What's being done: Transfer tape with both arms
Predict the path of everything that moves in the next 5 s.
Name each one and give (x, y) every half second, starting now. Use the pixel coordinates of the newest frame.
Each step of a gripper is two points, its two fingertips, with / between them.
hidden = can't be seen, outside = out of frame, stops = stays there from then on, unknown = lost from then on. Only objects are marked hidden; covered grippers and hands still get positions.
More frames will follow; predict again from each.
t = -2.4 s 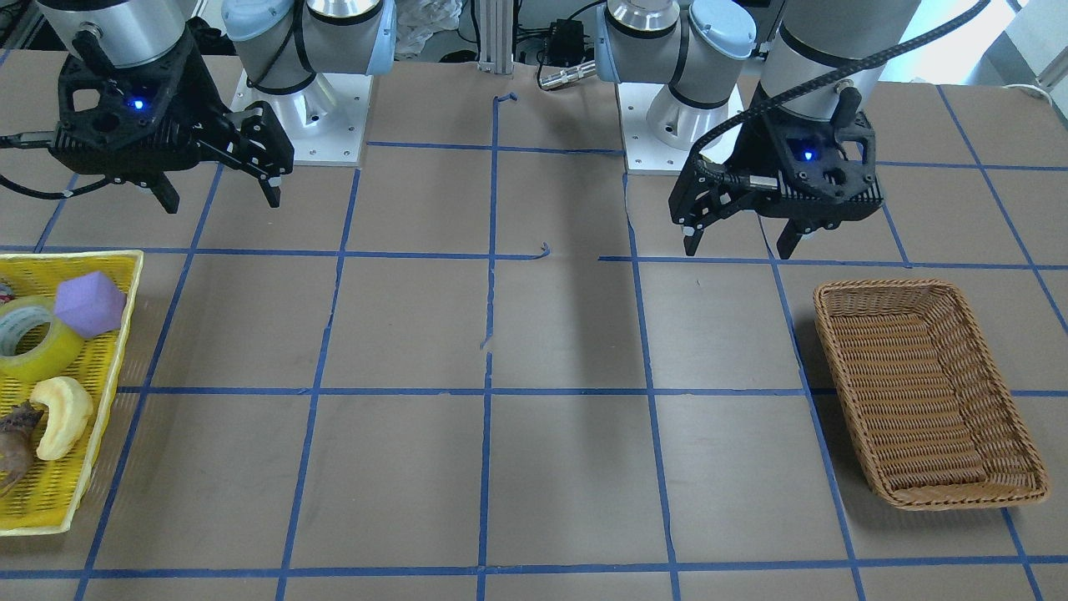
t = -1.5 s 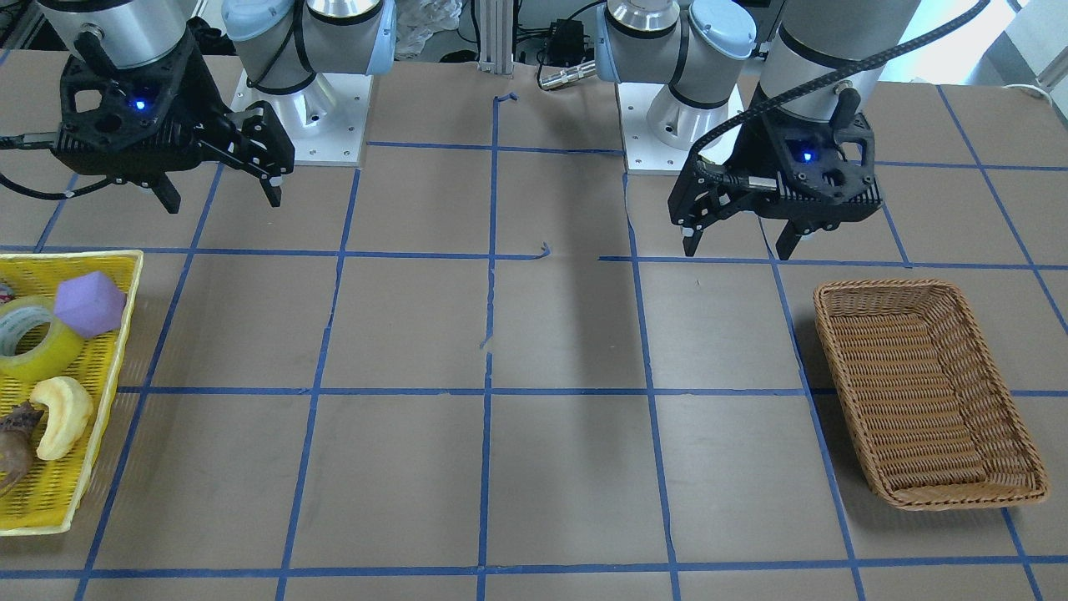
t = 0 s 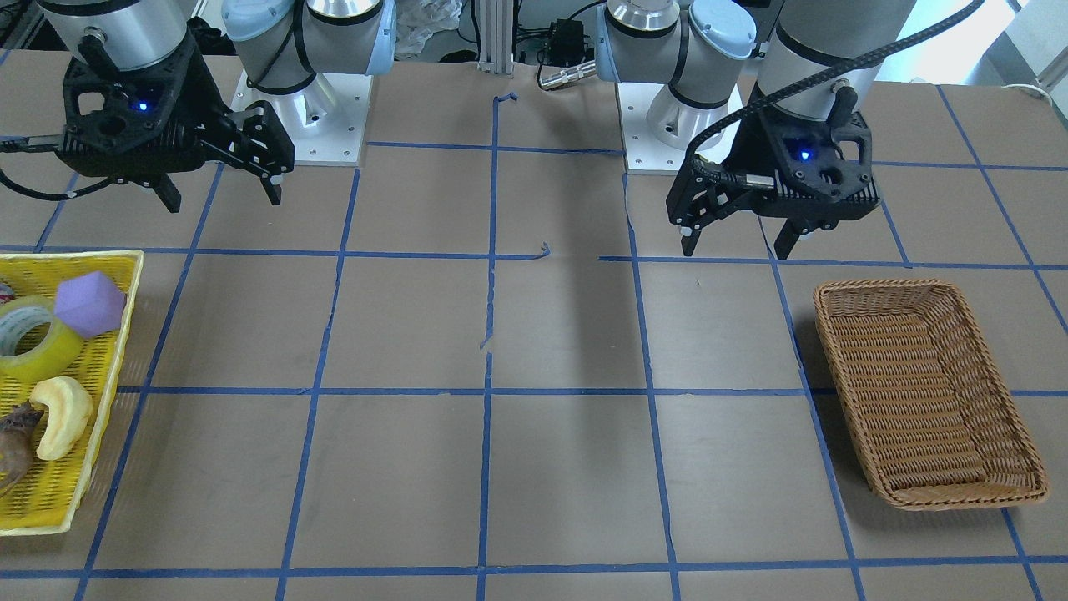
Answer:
yellow tape roll: (35, 339) (35, 339) (35, 339) (35, 339) (35, 339) (35, 339) (35, 339) (35, 339) (29, 335) (21, 330) (13, 325)
robot's right gripper: (275, 199)/(182, 206) (274, 200)/(181, 207) (274, 199)/(181, 208) (274, 198)/(181, 207) (271, 199)/(179, 209) (237, 204)/(142, 225) (88, 247)/outside outside outside (23, 337)/outside (8, 351)/outside

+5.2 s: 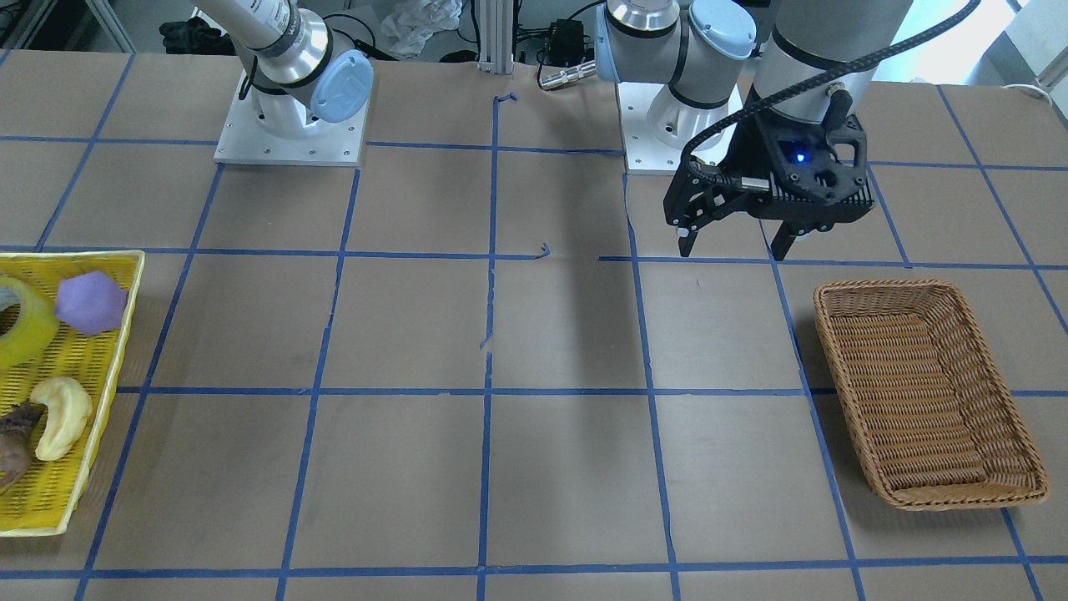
yellow tape roll: (10, 324) (120, 347) (229, 369) (345, 386) (469, 377) (484, 361) (492, 352) stops
robot's left gripper: (770, 255)/(686, 252) (773, 254)/(689, 252) (774, 254)/(690, 252) (773, 255)/(689, 252) (775, 254)/(690, 252) (775, 255)/(691, 253) (774, 255)/(690, 252) (763, 250)/(681, 248) (677, 299)/(604, 300) (585, 331)/(523, 332) (556, 344)/(499, 344)
robot's right gripper: outside outside (118, 379)/(102, 391) (322, 411)/(306, 420) (451, 388)/(437, 395) (474, 361)/(462, 368) (485, 353)/(447, 373) (412, 339)/(338, 365) (293, 271)/(199, 289) (283, 253)/(187, 269) (285, 249)/(189, 266)

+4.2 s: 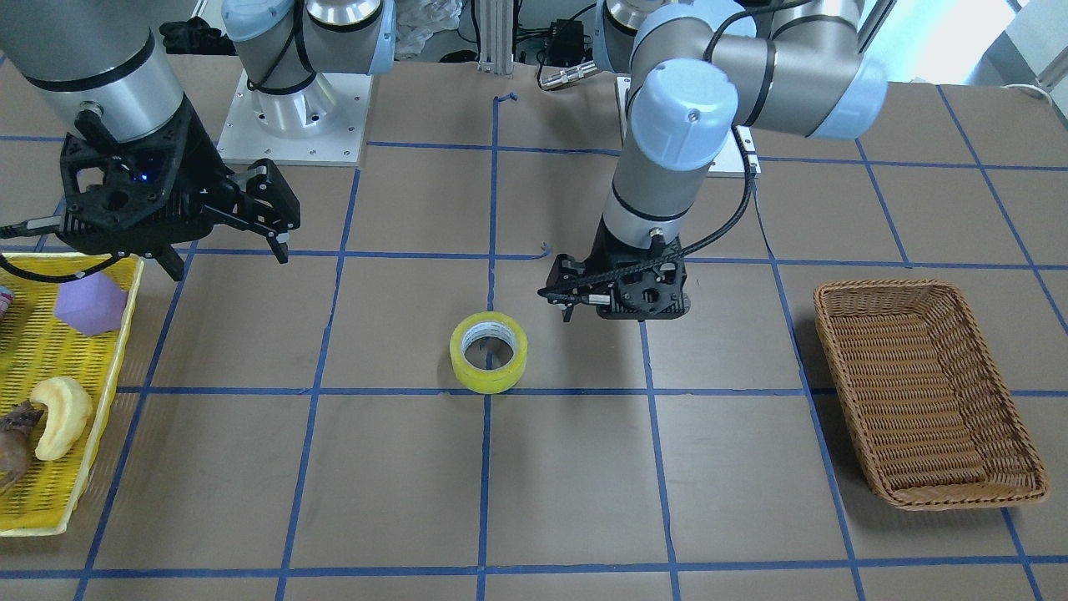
yellow tape roll: (489, 352) (489, 352) (489, 352) (513, 355) (644, 369) (774, 382) (892, 395) (939, 402) (932, 404) (922, 415) (919, 417)
robot's left gripper: (636, 315)/(569, 316) (570, 337)/(509, 338) (550, 350)/(497, 349) (522, 354)/(500, 353) (559, 374)/(545, 372) (769, 408)/(754, 405) (973, 405)/(956, 402) (997, 414)/(982, 411) (970, 420)/(948, 414) (1025, 423)/(958, 410) (932, 373)/(850, 365)

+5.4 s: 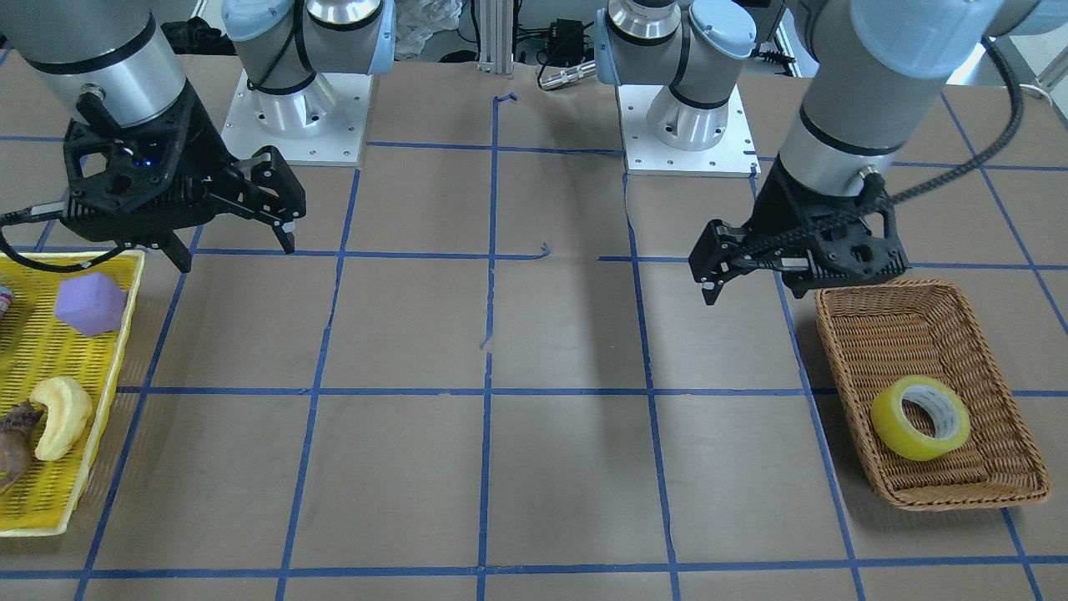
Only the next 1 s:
robot's left gripper: (795, 295)/(715, 302) (756, 248)/(677, 255) (753, 236)/(674, 242)

